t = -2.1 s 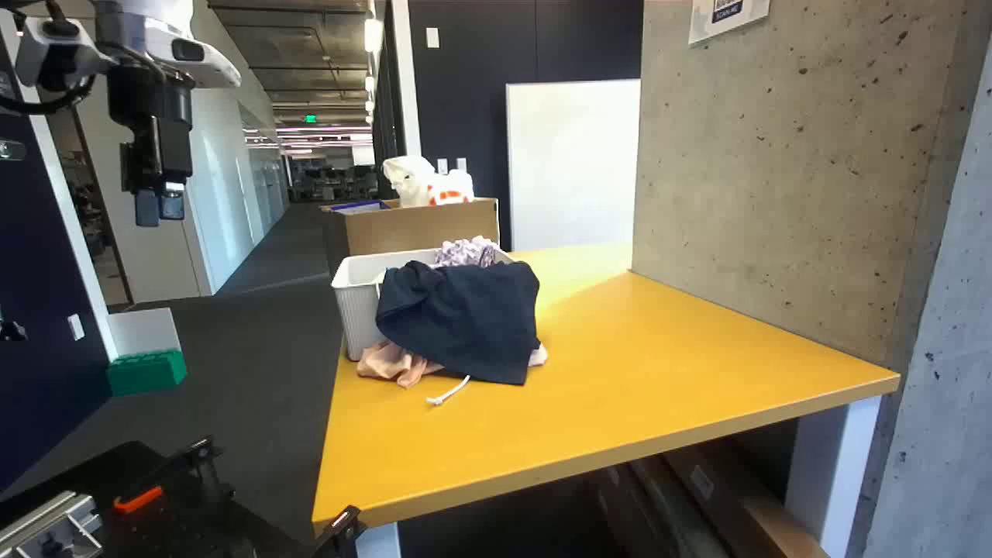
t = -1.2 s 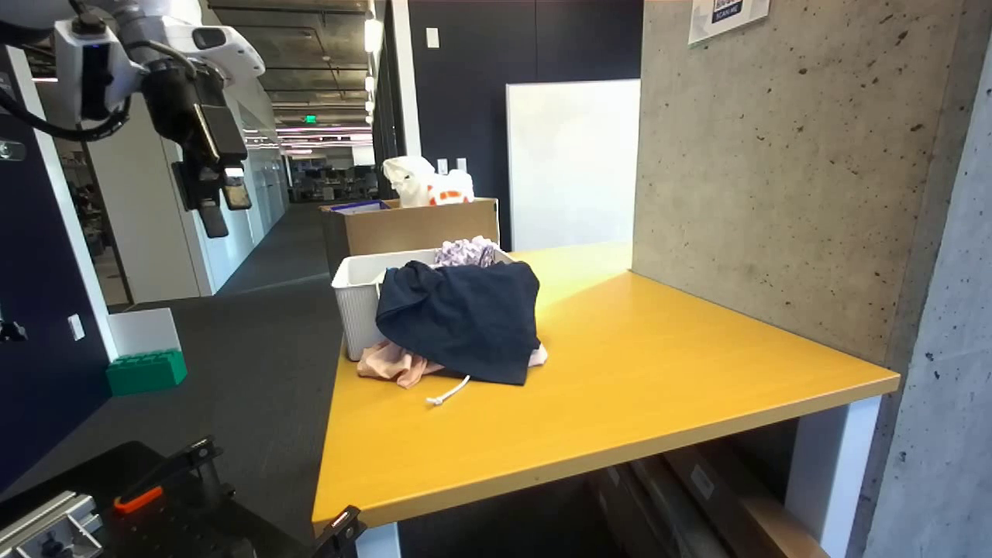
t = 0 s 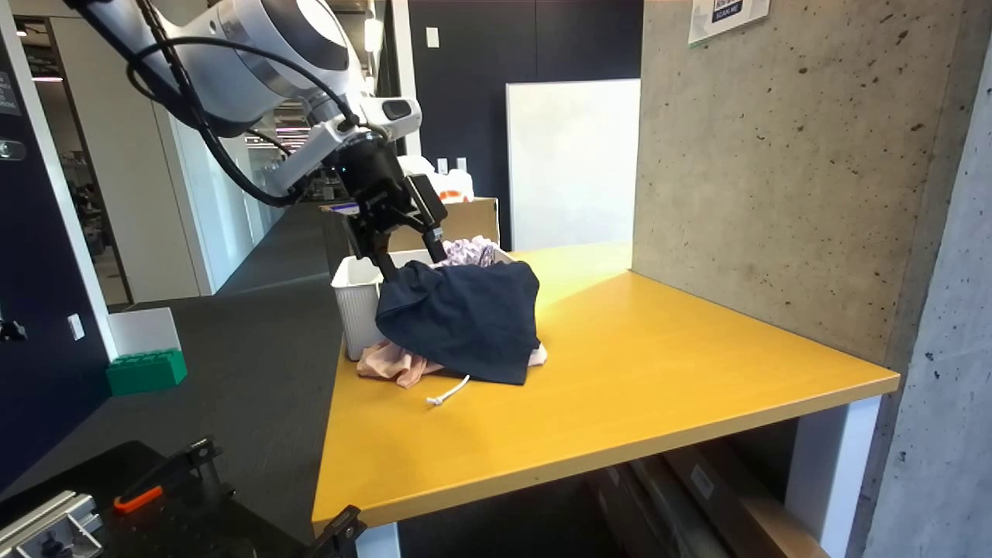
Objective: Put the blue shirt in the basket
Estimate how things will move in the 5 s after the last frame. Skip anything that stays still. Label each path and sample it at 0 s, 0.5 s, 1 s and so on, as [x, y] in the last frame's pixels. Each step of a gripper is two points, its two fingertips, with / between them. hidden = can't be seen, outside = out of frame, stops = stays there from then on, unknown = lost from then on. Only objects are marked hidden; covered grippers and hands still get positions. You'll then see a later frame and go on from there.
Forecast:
gripper: [441, 261]/[397, 280] [464, 260]/[416, 283] [490, 285]/[443, 313] [448, 279]/[411, 307] [453, 272]/[419, 300] [459, 286]/[441, 300] [455, 295]/[454, 295] [449, 290]/[440, 297] [441, 270]/[412, 292] [442, 270]/[413, 293] [435, 281]/[426, 288]

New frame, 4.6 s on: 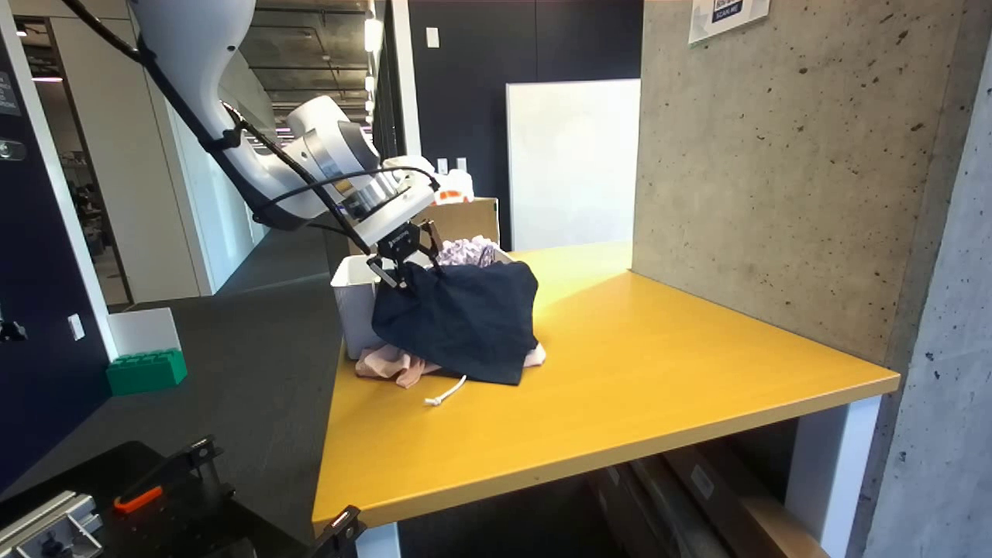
dark blue shirt: [459, 318] [465, 318] [467, 291] [464, 258] [443, 228] [407, 192] [417, 176] [427, 160] [429, 140] [410, 110] [399, 112]
gripper: [441, 273]/[416, 292] [434, 282]/[429, 286] [450, 204]/[448, 206] [455, 137]/[453, 139] [411, 76]/[409, 79] outside outside outside outside outside outside

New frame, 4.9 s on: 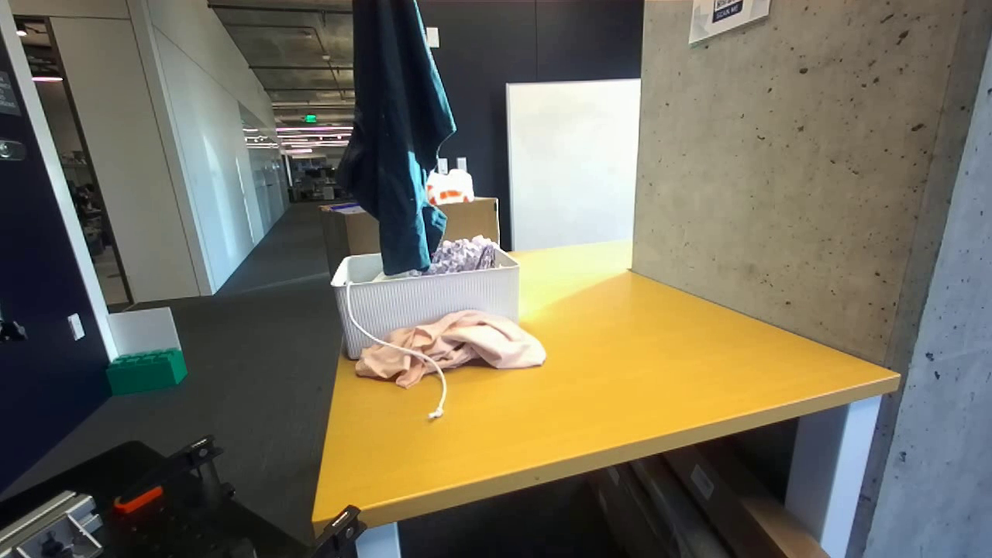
dark blue shirt: [395, 105] [426, 158] [444, 207] [441, 251] [438, 281] stops
gripper: outside outside [460, 81]/[458, 83] [466, 198]/[463, 200] [468, 270]/[464, 273] [454, 230]/[432, 245] [442, 164]/[410, 187] [428, 173]/[394, 194] [426, 189]/[393, 209] [411, 184]/[379, 205] [372, 175]/[342, 201]

